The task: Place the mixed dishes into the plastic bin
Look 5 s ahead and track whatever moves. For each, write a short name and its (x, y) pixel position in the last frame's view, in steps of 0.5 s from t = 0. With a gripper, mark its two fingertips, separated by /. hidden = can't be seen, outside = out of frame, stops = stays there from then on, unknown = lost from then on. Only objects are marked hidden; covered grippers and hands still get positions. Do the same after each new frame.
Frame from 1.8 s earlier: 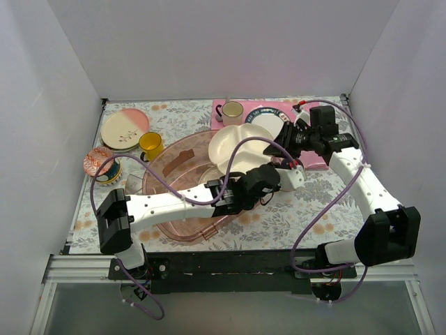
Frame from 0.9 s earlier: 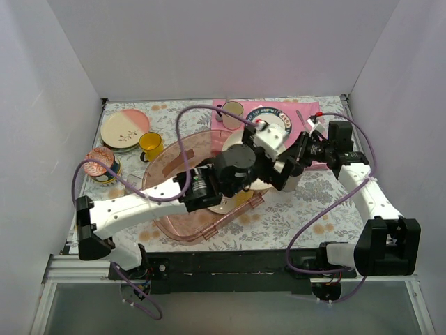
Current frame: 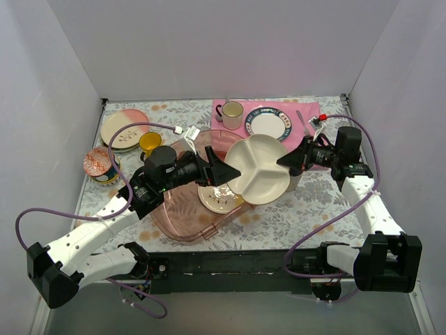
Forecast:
cream three-section plate: (258, 169) (258, 171) (258, 172) (258, 171) (243, 169) (228, 167) (218, 164) (219, 172) (222, 179) (224, 178) (224, 181)
robot's left gripper: (225, 171)/(240, 172) (217, 173)/(235, 173) (223, 176)/(235, 175) (229, 173)/(231, 173) (217, 175)/(220, 175) (201, 172)/(204, 171) (192, 171)/(195, 170) (194, 179)/(196, 178) (198, 185)/(200, 184) (200, 184)/(202, 183) (201, 187)/(204, 186)
robot's right gripper: (277, 160)/(278, 159) (277, 160)/(278, 160) (277, 160)/(277, 160) (277, 160)/(278, 159) (274, 161)/(277, 157) (278, 164)/(280, 154) (289, 166)/(293, 158) (295, 173)/(302, 163) (297, 173)/(305, 164) stops

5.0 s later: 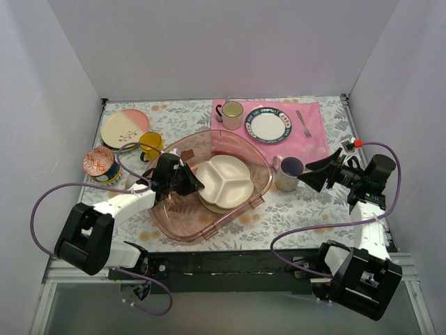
robot's left gripper: (201, 187)/(204, 186) (203, 188)/(209, 185) (199, 184)/(212, 177) (195, 183)/(210, 177) (195, 169)/(211, 163) (181, 139)/(205, 135) (146, 117)/(171, 110) (142, 113)/(163, 105) (142, 124)/(158, 119) (142, 125)/(153, 122) (143, 123)/(150, 122)

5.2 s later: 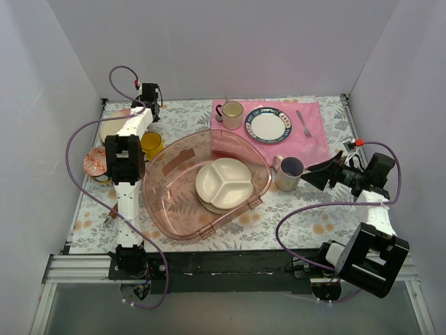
pink and cream plate with twig pattern: (124, 128) (125, 126) (127, 124) (130, 125) (130, 126) (131, 126) (123, 123) (123, 116) (122, 103) (124, 97) (128, 101)
robot's left gripper: (144, 122)/(147, 121) (146, 119)/(147, 119) (145, 113)/(146, 113) (148, 117)/(149, 116) (145, 112)/(147, 112) (141, 104)/(142, 104) (124, 102)/(125, 101) (118, 97)/(119, 96) (113, 80)/(114, 79) (116, 76)/(117, 75) (118, 80)/(119, 78)
robot's right gripper: (302, 174)/(308, 167) (302, 174)/(308, 167) (302, 174)/(308, 167) (302, 174)/(308, 167) (301, 174)/(308, 167) (301, 174)/(307, 167) (301, 175)/(307, 168) (301, 175)/(307, 167) (300, 175)/(307, 167) (273, 154)/(280, 140) (181, 151)/(188, 131)

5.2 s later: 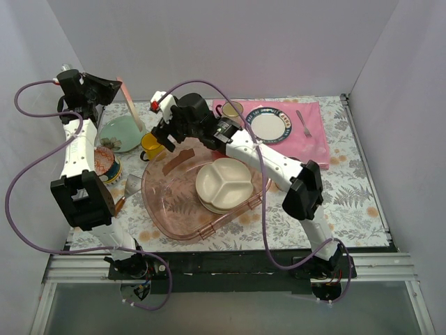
pink and cream plate with twig pattern: (130, 104) (132, 105) (132, 107) (134, 107) (136, 105) (156, 92) (188, 74) (239, 67) (254, 118) (265, 169) (268, 174)
robot's left gripper: (120, 83)/(120, 82) (121, 84)/(121, 83) (122, 86)/(123, 85) (123, 88)/(123, 87) (126, 88)/(126, 87) (127, 87)/(126, 79) (128, 83)/(125, 62) (152, 109)/(152, 99) (206, 138)/(207, 136) (222, 168)/(225, 169) (228, 178)/(234, 182)
robot's right gripper: (158, 140)/(170, 121) (140, 129)/(157, 111) (137, 132)/(153, 116) (137, 124)/(153, 111) (141, 117)/(147, 112) (146, 110)/(149, 108) (162, 88)/(165, 86) (245, 61)/(249, 60) (272, 119)/(273, 119) (276, 155)/(276, 154) (279, 164)/(279, 163)

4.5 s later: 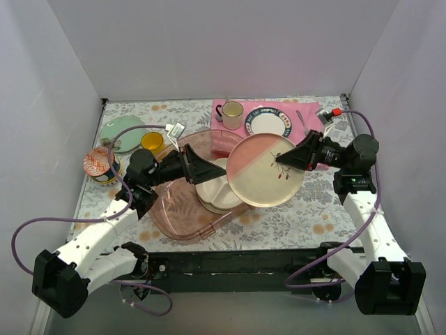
pink and cream plate with twig pattern: (266, 170) (268, 174) (269, 178) (270, 180) (254, 169) (232, 161) (219, 159) (215, 158) (211, 162) (213, 170) (218, 175)
robot's left gripper: (223, 169)/(226, 171) (229, 178)/(235, 182) (237, 181)/(245, 185) (246, 185)/(247, 186) (231, 179)/(232, 179) (210, 172)/(211, 172) (200, 171)/(202, 171) (198, 169)/(200, 168) (195, 169)/(196, 168) (199, 179)/(200, 177) (202, 184)/(204, 182)
robot's right gripper: (276, 157)/(276, 156) (279, 164)/(280, 163) (280, 166)/(280, 165) (282, 167)/(282, 166) (282, 164)/(286, 154) (289, 158)/(296, 147) (293, 168)/(302, 156) (292, 176)/(303, 161) stops

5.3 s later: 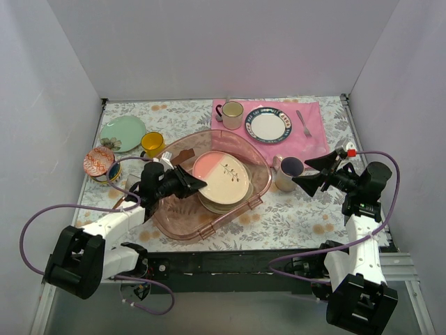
robot's left gripper: (205, 185)/(206, 183) (207, 185)/(209, 182) (205, 188)/(212, 180) (201, 189)/(213, 179) (198, 189)/(213, 178) (194, 188)/(211, 178) (191, 188)/(210, 179) (187, 189)/(207, 180) (184, 164)/(205, 157) (163, 142)/(186, 134) (142, 131)/(164, 121)

